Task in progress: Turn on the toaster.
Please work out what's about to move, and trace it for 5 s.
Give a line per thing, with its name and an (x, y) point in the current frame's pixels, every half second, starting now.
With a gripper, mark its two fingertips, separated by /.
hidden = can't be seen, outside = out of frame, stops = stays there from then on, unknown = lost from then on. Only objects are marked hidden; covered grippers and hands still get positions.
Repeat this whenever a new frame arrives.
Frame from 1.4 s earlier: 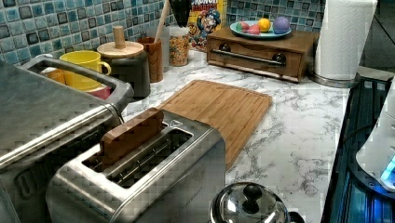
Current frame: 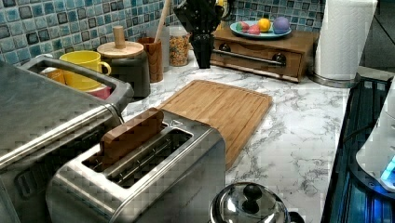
black robot gripper: (202, 67)/(207, 68) (203, 78)/(208, 79) (203, 89)/(209, 90) (201, 98)/(207, 99) (195, 111)/(201, 111) (203, 118)/(208, 119) (208, 130)/(213, 130) (215, 146)/(220, 147) (223, 162)/(228, 163) (229, 175)/(234, 176) (229, 175)/(234, 176)

